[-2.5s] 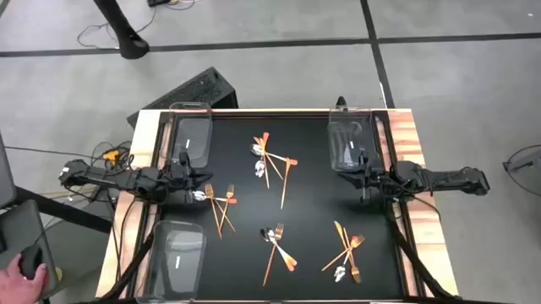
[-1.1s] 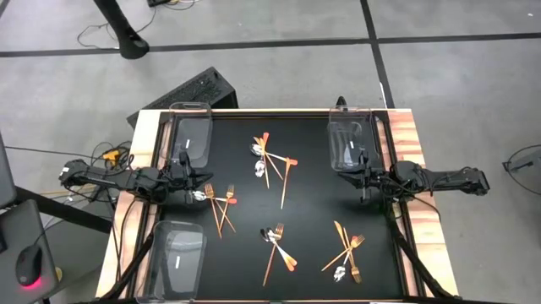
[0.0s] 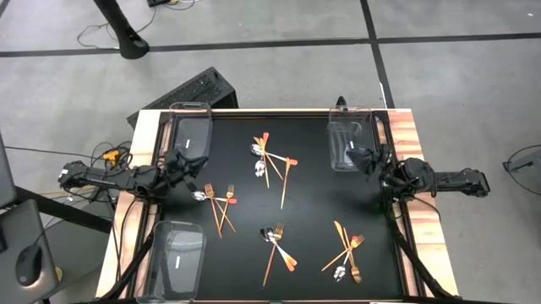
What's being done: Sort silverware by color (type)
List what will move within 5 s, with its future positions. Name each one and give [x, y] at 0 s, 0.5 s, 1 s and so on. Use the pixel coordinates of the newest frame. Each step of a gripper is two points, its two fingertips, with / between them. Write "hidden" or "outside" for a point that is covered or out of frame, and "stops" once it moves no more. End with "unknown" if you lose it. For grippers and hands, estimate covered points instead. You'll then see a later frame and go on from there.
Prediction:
copper knife: [285, 182] [285, 182] [285, 182] [285, 182] [285, 182] [285, 182] [285, 182] [286, 183] [293, 184] [301, 184] [324, 165]
robot's left gripper: [209, 159]/[209, 159] [219, 158]/[219, 158] [241, 148]/[243, 151] [236, 150]/[240, 157] [225, 152]/[229, 160] [223, 160]/[227, 167] [222, 158]/[227, 165] [222, 157]/[226, 165] [222, 157]/[226, 165] [222, 156]/[227, 163] [223, 155]/[229, 161]
robot's right gripper: [346, 151]/[346, 151] [345, 155]/[344, 155] [338, 155]/[338, 154] [305, 150]/[306, 149] [287, 154]/[291, 151] [280, 152]/[286, 147] [280, 179]/[287, 176] [282, 184]/[289, 182] [294, 186]/[295, 186] [298, 184]/[299, 183] [325, 140]/[326, 140]

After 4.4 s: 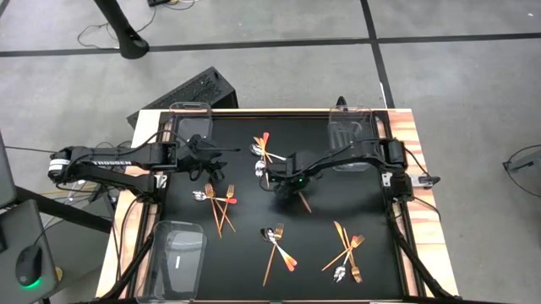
copper knife: [297, 188] [319, 169] [342, 150] [350, 141] stops
robot's left gripper: [222, 156]/[227, 163] [223, 155]/[229, 161] [223, 156]/[229, 161] [222, 155]/[229, 159] [222, 154]/[229, 157] [222, 154]/[229, 157] [233, 152]/[238, 157] [232, 148]/[238, 154] [232, 154]/[237, 160] [228, 158]/[233, 164] [224, 161]/[229, 166]
robot's right gripper: [298, 187]/[299, 187] [316, 149]/[317, 148] [349, 134]/[349, 133] [348, 136]/[349, 135] [346, 136]/[351, 134] [343, 138]/[349, 135] [316, 136]/[322, 134] [294, 146]/[298, 141] [277, 147]/[282, 144] [266, 159]/[271, 156] [267, 161]/[272, 158]

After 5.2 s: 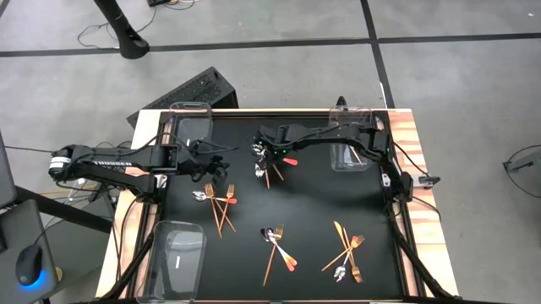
copper knife: [268, 157] [268, 158] [268, 160] [285, 158] [324, 148] [344, 142] [338, 145] stops
copper knife: [265, 162] [264, 162] [262, 164] [257, 168] [252, 173] stops
robot's left gripper: [223, 159]/[229, 165] [223, 158]/[229, 164] [222, 156]/[228, 162] [222, 155]/[229, 161] [223, 154]/[230, 158] [241, 161]/[248, 165] [243, 167]/[249, 170] [241, 165]/[247, 168] [229, 154]/[234, 158] [218, 160]/[223, 165] [216, 159]/[221, 164]
robot's right gripper: [268, 158]/[273, 155] [267, 161]/[271, 158] [271, 168]/[273, 166] [286, 155]/[287, 154] [332, 139]/[334, 138] [348, 142]/[351, 141] [345, 143]/[354, 140] [305, 137]/[313, 134] [260, 166]/[265, 162] [240, 178]/[244, 174] [246, 181]/[251, 177]

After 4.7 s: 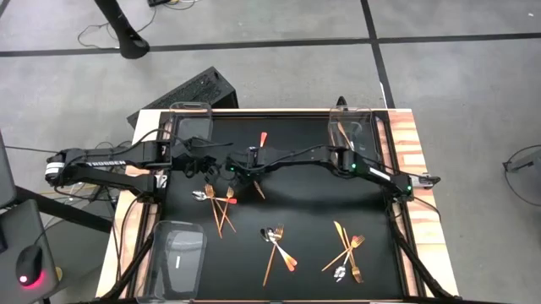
robot's left gripper: [216, 161]/[221, 166] [216, 159]/[222, 163] [216, 157]/[221, 162] [215, 155]/[221, 160] [215, 155]/[221, 160] [211, 148]/[217, 152] [212, 147]/[218, 151] [212, 145]/[218, 150] [213, 143]/[220, 147] [218, 137]/[225, 140] [223, 139]/[229, 143]
robot's right gripper: [243, 180]/[247, 176] [247, 179]/[252, 175] [251, 174]/[256, 171] [250, 179]/[255, 176] [253, 181]/[255, 180] [261, 167]/[261, 167] [256, 183]/[259, 179] [261, 194]/[263, 189] [264, 189]/[264, 188] [270, 159]/[270, 159] [308, 157]/[308, 157]

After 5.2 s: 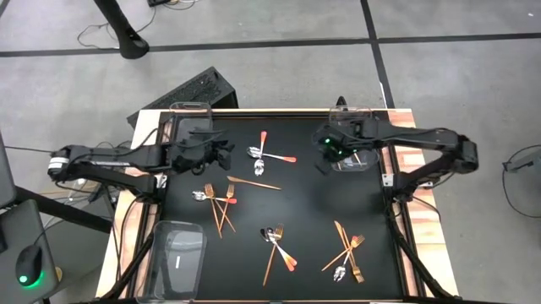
robot's left gripper: [230, 142]/[236, 145] [240, 136]/[246, 140] [233, 139]/[239, 144] [219, 136]/[224, 142] [222, 143]/[225, 150] [217, 149]/[219, 156] [215, 147]/[217, 153] stops
robot's right gripper: [324, 155]/[325, 154] [298, 155]/[302, 151] [265, 174]/[268, 170] [245, 187]/[248, 183] [245, 196]/[249, 191] [243, 193]/[245, 188] [243, 181]/[245, 176] [247, 190]/[249, 185] [248, 183]/[250, 178] [247, 186]/[249, 181] [255, 188]/[256, 186]

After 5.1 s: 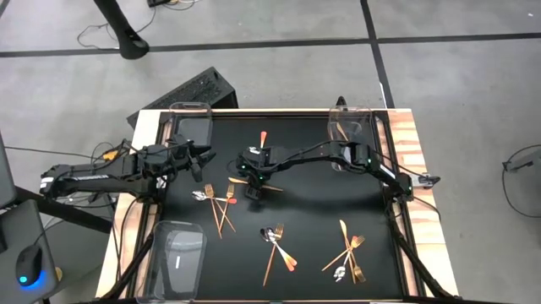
copper knife: [255, 184] [258, 184] [262, 185] [265, 185] [265, 177] [265, 177] [266, 178] [267, 178] [269, 178] [273, 182] [273, 184]
robot's right gripper: [257, 187]/[257, 187] [263, 175]/[263, 175] [277, 153]/[278, 152] [268, 190]/[270, 184] [268, 190]/[270, 184] [266, 176]/[267, 170] [264, 178]/[265, 172] [271, 182]/[271, 176] [272, 181]/[272, 181] [273, 178]/[274, 177] [270, 187]/[271, 181]

